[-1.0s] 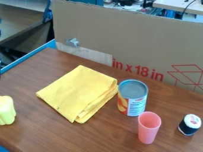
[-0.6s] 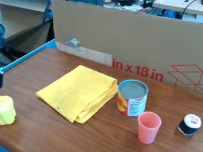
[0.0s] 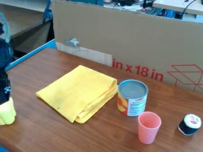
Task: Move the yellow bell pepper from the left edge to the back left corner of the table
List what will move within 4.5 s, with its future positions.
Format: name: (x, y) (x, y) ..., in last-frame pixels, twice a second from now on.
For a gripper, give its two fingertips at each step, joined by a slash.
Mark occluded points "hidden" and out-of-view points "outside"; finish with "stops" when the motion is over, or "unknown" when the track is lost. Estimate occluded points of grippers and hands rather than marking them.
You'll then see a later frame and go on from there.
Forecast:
yellow bell pepper: (4, 110) (4, 110) (3, 110) (4, 107) (17, 83) (27, 65) (30, 66) (31, 66) stops
black robot gripper: (0, 99)/(4, 102) (0, 100)/(7, 103) (0, 99)/(4, 100) (2, 94)/(5, 96) (11, 71)/(16, 72) (19, 52)/(25, 53) (23, 54)/(29, 56) (23, 54)/(30, 56) (13, 54)/(25, 58) (3, 54)/(20, 60)

